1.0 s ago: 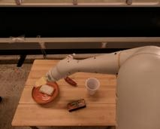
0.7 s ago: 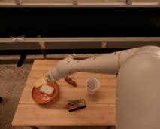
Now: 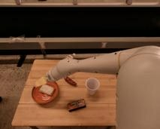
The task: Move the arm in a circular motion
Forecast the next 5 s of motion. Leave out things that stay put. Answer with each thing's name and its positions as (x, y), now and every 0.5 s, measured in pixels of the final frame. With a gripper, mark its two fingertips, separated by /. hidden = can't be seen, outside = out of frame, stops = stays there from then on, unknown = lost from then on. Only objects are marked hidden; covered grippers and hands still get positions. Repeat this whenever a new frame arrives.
robot's right gripper: (36, 85)/(50, 76) (36, 85)/(50, 76) (36, 85)/(50, 76) (36, 86)/(50, 76) (42, 91)/(57, 81) (59, 90)/(73, 81) (66, 81)/(79, 73) (59, 73)/(71, 65) (46, 70)/(57, 60) (31, 79)/(41, 67) (31, 94)/(43, 79)

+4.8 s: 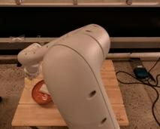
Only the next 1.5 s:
robot's right gripper: (28, 89)/(39, 74) (39, 99)/(53, 85) (55, 105)/(71, 93) (76, 98)/(92, 91)

